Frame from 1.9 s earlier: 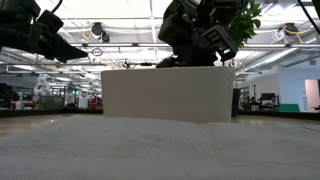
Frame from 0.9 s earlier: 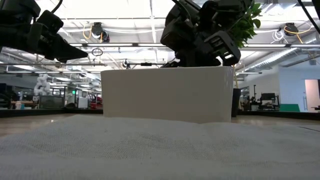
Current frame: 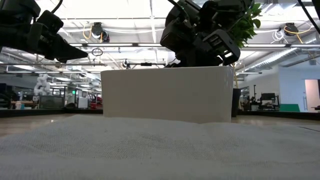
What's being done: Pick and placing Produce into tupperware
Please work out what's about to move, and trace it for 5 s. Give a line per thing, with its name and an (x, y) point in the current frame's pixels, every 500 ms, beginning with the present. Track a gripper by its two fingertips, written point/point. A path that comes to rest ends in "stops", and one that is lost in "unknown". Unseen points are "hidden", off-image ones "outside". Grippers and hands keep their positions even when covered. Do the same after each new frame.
robot's left gripper: (88, 56)/(87, 56) (88, 57)/(87, 56) (88, 57)/(87, 56) (87, 57)/(87, 57) (87, 57)/(87, 57) (88, 57)/(87, 57) (88, 57)/(87, 57) (88, 64)/(88, 64) (94, 58)/(93, 57) (107, 66)/(106, 65) (122, 63)/(122, 63)
robot's right gripper: (173, 95)/(162, 99) (172, 67)/(162, 73) (170, 66)/(169, 67) (170, 72)/(170, 72) (190, 52)/(190, 52) (216, 53)/(216, 53) (226, 46)/(226, 46) (230, 49)/(230, 49) stops

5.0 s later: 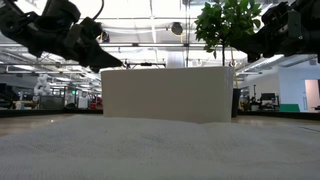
white rectangular container: (167, 94) (167, 94) (169, 94) (171, 94) (173, 94) stops
robot's left gripper: (122, 63)/(122, 63) (135, 80)/(135, 79) (139, 85)/(139, 85) (138, 86)/(137, 86) (136, 86)/(136, 86) (135, 88)/(134, 88) (131, 57)/(130, 56) (108, 35)/(107, 35) (104, 28)/(104, 28) (102, 24)/(102, 24) (91, 30)/(91, 30)
robot's right gripper: (230, 49)/(230, 49) (230, 52)/(230, 52) (230, 52)/(230, 52) (230, 52)/(230, 52) (230, 53)/(230, 53) (230, 52)/(230, 52) (228, 46)/(228, 46) (236, 41)/(236, 41) (239, 42)/(239, 42) (243, 38)/(243, 38) (244, 37)/(244, 37)

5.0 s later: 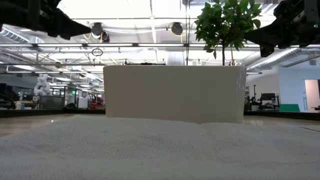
robot's left gripper: (91, 30)/(91, 30) (83, 38)/(83, 38) (76, 40)/(76, 40) (72, 45)/(72, 45) (70, 45)/(70, 45) (70, 42)/(70, 42) stops

